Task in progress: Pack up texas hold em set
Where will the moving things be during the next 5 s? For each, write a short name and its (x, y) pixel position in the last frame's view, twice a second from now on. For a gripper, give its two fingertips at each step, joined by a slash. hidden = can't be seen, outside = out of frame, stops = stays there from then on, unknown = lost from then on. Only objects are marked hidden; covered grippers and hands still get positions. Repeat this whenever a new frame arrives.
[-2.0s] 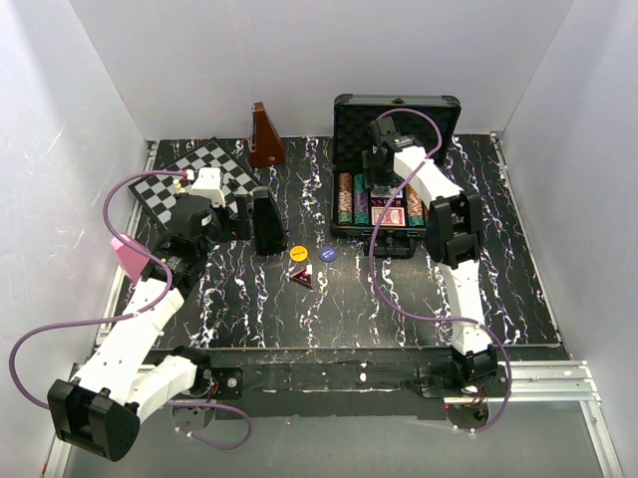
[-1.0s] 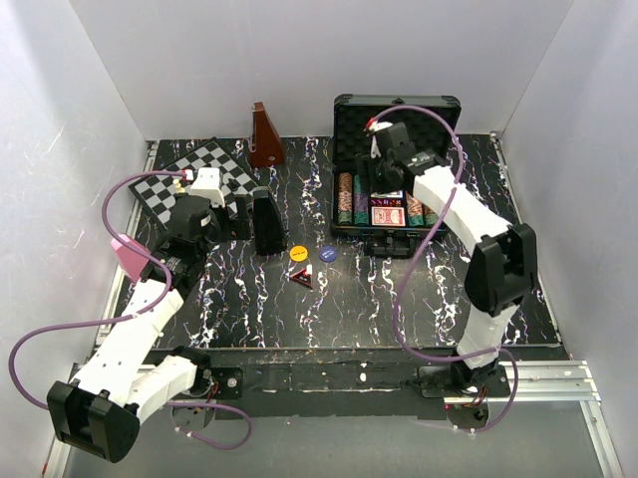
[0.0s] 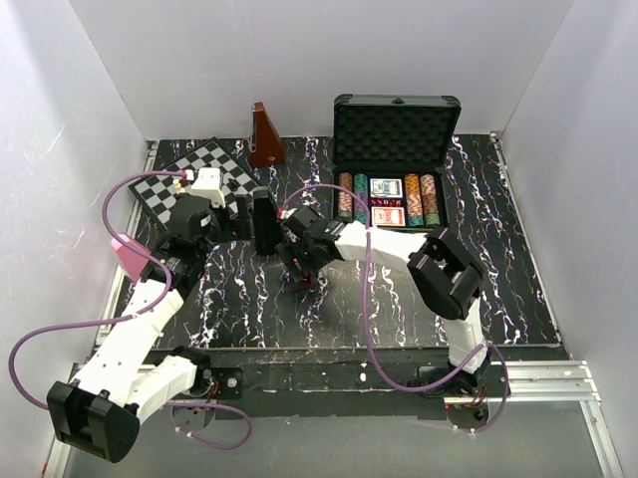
red and black triangular button: (302, 277) (302, 277) (299, 276) (299, 276) (299, 276) (300, 276) (303, 276) (336, 250) (364, 223) (378, 206) (380, 209)
robot's right gripper: (294, 278)/(315, 265) (292, 276)/(313, 264) (287, 273)/(309, 262) (284, 272)/(308, 263) (283, 270)/(307, 263) (284, 270)/(307, 263) (289, 271)/(311, 265) (307, 248)/(331, 243) (368, 200)/(392, 200) (369, 195)/(391, 195) (370, 199)/(392, 200)

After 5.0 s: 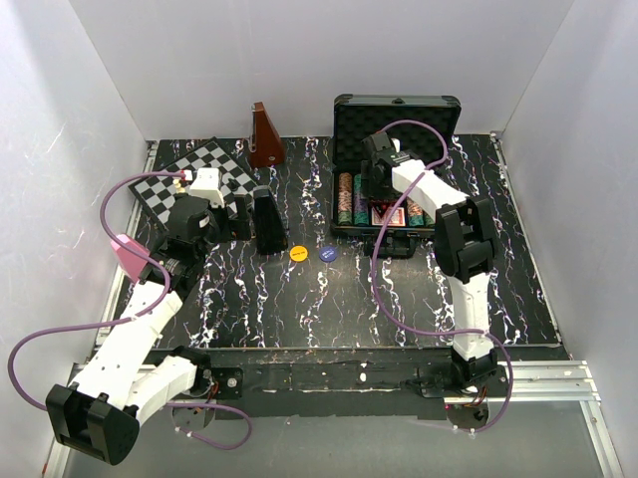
robot's right gripper: (370, 199)/(392, 200) (370, 200)/(392, 200) (369, 198)/(394, 199) (367, 197)/(390, 197) (314, 236)/(336, 228) (317, 253)/(335, 247) (320, 257)/(337, 252) (321, 256)/(335, 252) (322, 256)/(335, 252) (322, 250)/(334, 247) (318, 253)/(336, 248)

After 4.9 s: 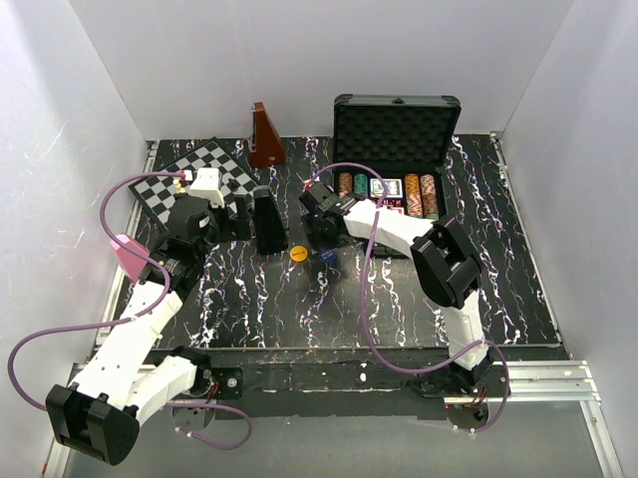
blue round button: (327, 256) (328, 256) (328, 256) (327, 256) (328, 255) (334, 248) (368, 228) (396, 211) stops
robot's right gripper: (318, 252)/(336, 247) (319, 255)/(337, 250) (317, 256)/(336, 251) (318, 256)/(334, 252) (320, 255)/(333, 253) (324, 248)/(338, 245) (355, 222)/(369, 221) (389, 211)/(403, 211) (390, 218)/(404, 218) (393, 213)/(403, 213) (389, 214)/(407, 213)

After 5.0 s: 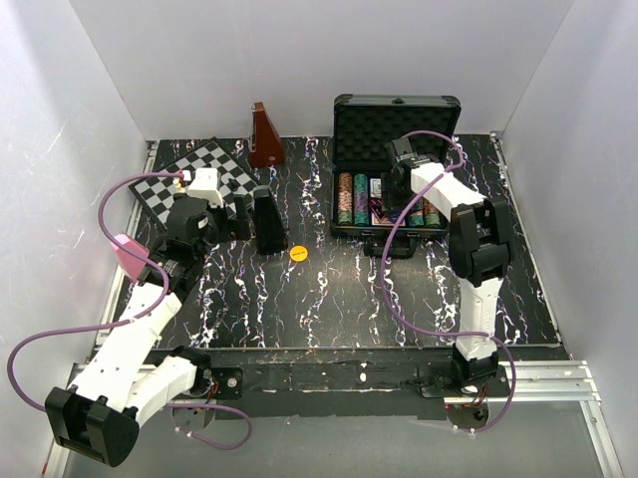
yellow round button: (298, 253) (298, 253) (298, 253) (298, 253) (298, 253) (298, 253) (301, 255) (312, 258) (338, 236) (385, 203) (399, 193)
robot's right gripper: (389, 214)/(407, 213) (368, 194)/(388, 191) (305, 242)/(324, 236) (293, 256)/(312, 250) (289, 257)/(308, 251) (289, 255)/(307, 248) (291, 255)/(306, 250) (303, 260)/(316, 255) (323, 236)/(336, 233) (376, 200)/(391, 199) (396, 190)/(409, 190)

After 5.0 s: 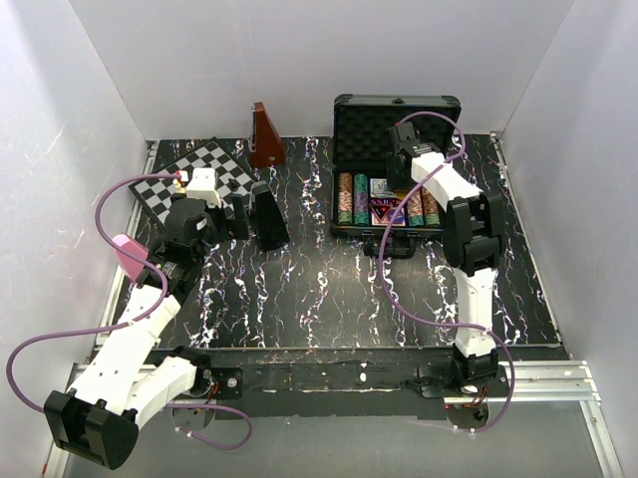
robot's right gripper: (396, 190)/(409, 190) (393, 188)/(406, 188) (393, 187)/(407, 187) (394, 188)/(407, 188) (390, 189)/(403, 189) (388, 188)/(406, 188) (388, 166)/(409, 166) (393, 132)/(412, 132) (394, 108)/(408, 109) (393, 97)/(406, 97) (392, 93)/(405, 95)

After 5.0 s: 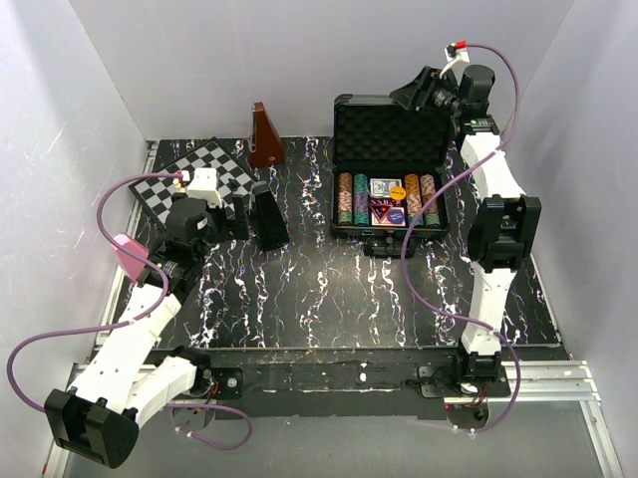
black poker case: (393, 171) (393, 171) (393, 172) (393, 178) (391, 197) stops
robot's right gripper: (392, 93)/(405, 94) (388, 96)/(400, 97) (386, 101)/(397, 101) (387, 118)/(397, 117) (387, 197)/(400, 195) (410, 231)/(427, 234) (402, 251)/(412, 260) (392, 248)/(399, 256) (387, 250)/(393, 256) (386, 249)/(390, 255) (389, 231)/(393, 235)

